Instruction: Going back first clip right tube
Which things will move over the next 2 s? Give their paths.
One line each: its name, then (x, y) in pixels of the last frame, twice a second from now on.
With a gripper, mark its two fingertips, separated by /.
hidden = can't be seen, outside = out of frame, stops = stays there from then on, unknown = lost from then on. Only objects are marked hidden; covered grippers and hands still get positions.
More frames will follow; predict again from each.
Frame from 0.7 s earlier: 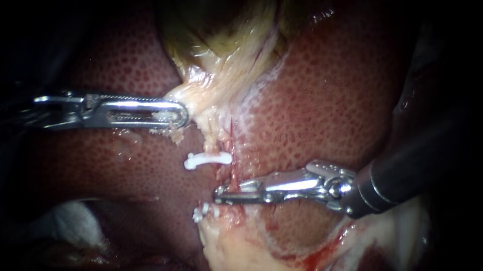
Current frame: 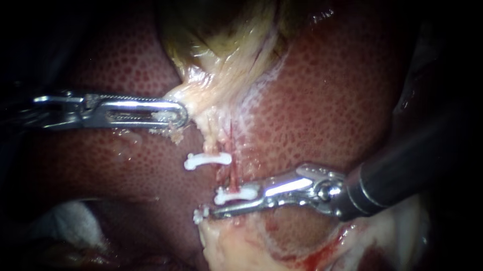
white surgical clip: (235, 196) (235, 192) (238, 191) (239, 190) (243, 189)
white surgical clip: (208, 160) (208, 160) (208, 160) (211, 159) (223, 158)
left gripper: (188, 115)/(185, 111) (188, 116)/(185, 111) (188, 116)/(185, 111) (193, 117)/(190, 113) (214, 123)/(211, 117)
right gripper: (217, 189)/(208, 214) (238, 166)/(231, 197) (269, 145)/(267, 181) (300, 132)/(302, 174) (300, 132)/(303, 175)

